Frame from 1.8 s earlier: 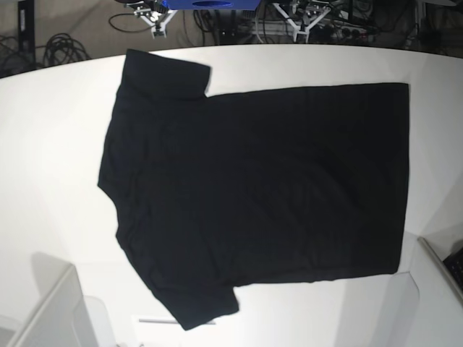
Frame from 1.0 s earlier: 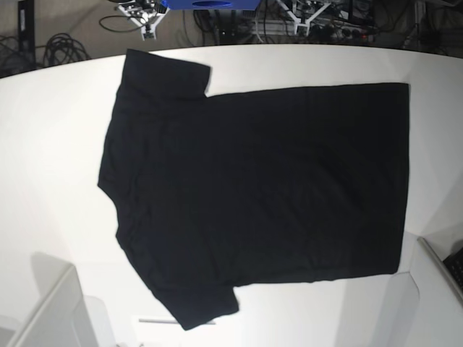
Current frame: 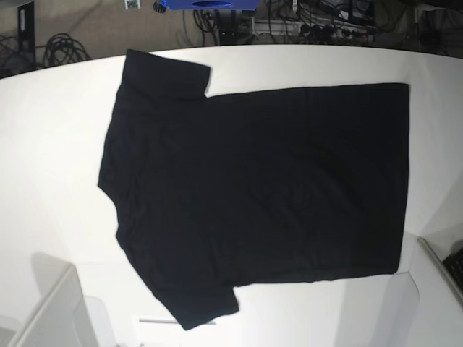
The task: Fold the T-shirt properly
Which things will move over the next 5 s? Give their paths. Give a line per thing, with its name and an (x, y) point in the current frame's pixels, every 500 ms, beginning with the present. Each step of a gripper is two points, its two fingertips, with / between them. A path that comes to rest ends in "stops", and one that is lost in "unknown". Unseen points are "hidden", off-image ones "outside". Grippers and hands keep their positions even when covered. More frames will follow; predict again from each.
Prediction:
robot's left gripper: outside (352, 2)/(352, 2) (396, 23)/(396, 23) (415, 51)/(415, 51) (416, 73)/(401, 74) (422, 88)/(408, 87) (451, 71)/(438, 75) (449, 71)/(436, 75) (434, 81)/(422, 84) (432, 72)/(413, 79) (422, 86)/(405, 93)
robot's right gripper: outside (102, 5)/(101, 5) (75, 42)/(75, 42) (83, 76)/(83, 75) (122, 102)/(122, 101) (133, 108)/(111, 101) (127, 102)/(109, 93) (134, 101)/(116, 93) (133, 94)/(123, 89) (127, 94)/(126, 94) (127, 94)/(127, 93)

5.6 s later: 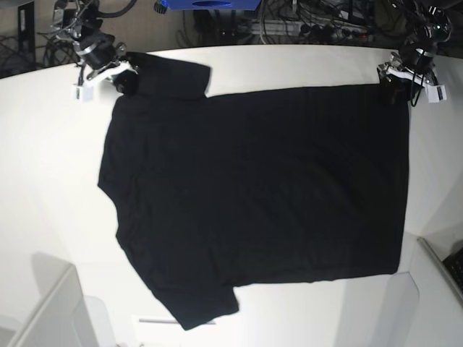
black T-shirt: (252, 185) (251, 182) (252, 177) (254, 164) (256, 164) (257, 166) (258, 171) (259, 177) (260, 183) (263, 187) (266, 190)
robot's left gripper: (402, 101)/(383, 106) (391, 102)/(390, 102) (392, 88)/(391, 88) (394, 73)/(393, 73) (397, 82)/(396, 82) (397, 90)/(396, 90) (403, 103)/(402, 103) (405, 107)/(405, 107) (415, 103)/(414, 103) (422, 112)/(422, 113) (428, 114)/(427, 114)
robot's right gripper: (127, 94)/(127, 94) (127, 93)/(126, 93) (126, 83)/(125, 83) (125, 73)/(125, 73) (125, 95)/(124, 95) (128, 115)/(128, 115) (127, 135)/(126, 134) (125, 155)/(125, 155) (127, 162)/(126, 162) (131, 170)/(131, 170) (147, 178)/(146, 178)

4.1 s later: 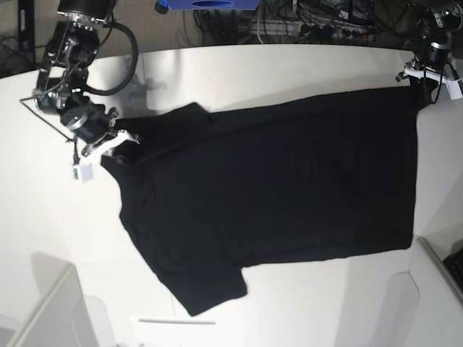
black T-shirt: (260, 184) (264, 187) (267, 191) (267, 193) (266, 196) stops
robot's left gripper: (417, 107)/(417, 107) (422, 112)/(421, 112) (427, 115)/(427, 115) (427, 124)/(427, 124) (420, 143)/(420, 143) (414, 146)/(414, 147) (412, 152)/(411, 153) (413, 158)/(412, 159) (407, 165)/(407, 165) (421, 163)/(402, 177) (437, 160)/(417, 174)
robot's right gripper: (129, 166)/(128, 166) (131, 172)/(131, 171) (148, 182)/(147, 181) (149, 184)/(148, 183) (152, 191)/(151, 191) (152, 196)/(152, 195) (167, 203)/(166, 203) (163, 204)/(163, 203) (164, 205)/(163, 205) (165, 211)/(154, 204) (138, 198)/(125, 191)

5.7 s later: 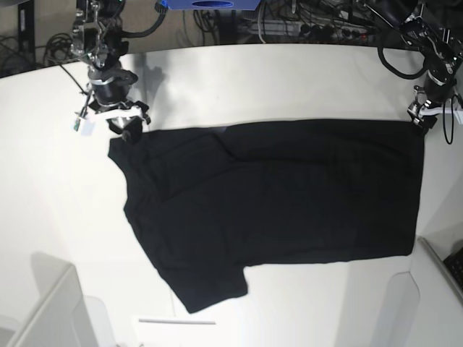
black T-shirt: (265, 197) (265, 197) (265, 197) (265, 197) (265, 194) (274, 191) (271, 170) (267, 152) (265, 139) (265, 135) (264, 134)
robot's left gripper: (432, 121)/(420, 137) (424, 134)/(412, 151) (423, 135)/(412, 149) (419, 136)/(413, 143) (417, 135)/(417, 136) (429, 134)/(428, 134) (429, 103)/(428, 104) (428, 89)/(427, 90) (426, 78)/(425, 79) (424, 76)/(423, 76) (437, 67)/(417, 80)
robot's right gripper: (129, 146)/(117, 137) (130, 141)/(120, 131) (129, 148)/(118, 131) (129, 159)/(118, 143) (115, 150)/(114, 150) (116, 158)/(115, 157) (111, 133)/(111, 132) (111, 105)/(110, 105) (109, 86)/(109, 86) (109, 86)/(108, 86) (103, 83)/(94, 70)

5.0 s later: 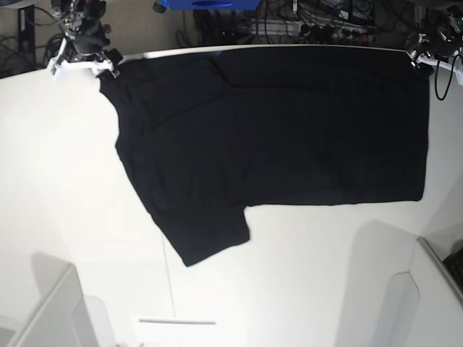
robot's left gripper: (437, 67)/(417, 80) outside (460, 117)/(460, 117) (447, 143)/(447, 143) (434, 148)/(434, 148) (433, 148)/(433, 148) (433, 149)/(433, 149) (433, 148)/(433, 148) (440, 152)/(430, 156) (435, 171)/(412, 180) (437, 181)/(416, 193)
robot's right gripper: (103, 83)/(94, 70) (93, 134)/(82, 122) (130, 199)/(117, 188) (146, 221)/(132, 211) (143, 235)/(124, 226) (158, 239)/(135, 234) (175, 236)/(152, 233) (174, 234)/(159, 233) (167, 232)/(166, 232) stops

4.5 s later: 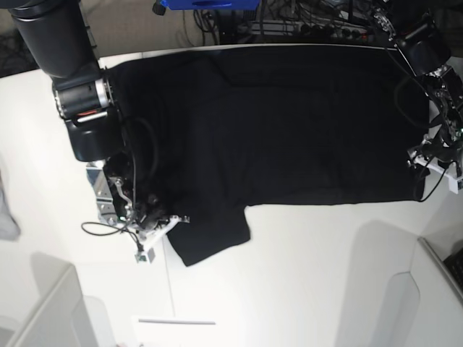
black T-shirt: (264, 134) (264, 134) (264, 134) (264, 134) (264, 134) (262, 134) (260, 137) (257, 137) (255, 132) (254, 124) (254, 115)
robot's left gripper: (438, 171)/(415, 180) (436, 180)/(416, 191) (433, 196)/(412, 208) (421, 203)/(400, 212) (411, 204)/(410, 205) (413, 198)/(412, 199) (412, 201)/(411, 201) (421, 197)/(420, 197) (416, 184)/(415, 184) (422, 168)/(421, 168) (424, 153)/(423, 153)
robot's right gripper: (167, 232)/(167, 232) (167, 232)/(166, 232) (166, 232)/(166, 232) (166, 232)/(166, 232) (166, 232)/(166, 232) (163, 234)/(162, 234) (149, 244)/(149, 244) (140, 237)/(139, 237) (128, 226)/(127, 226) (126, 214)/(125, 214) (112, 192)/(112, 192)

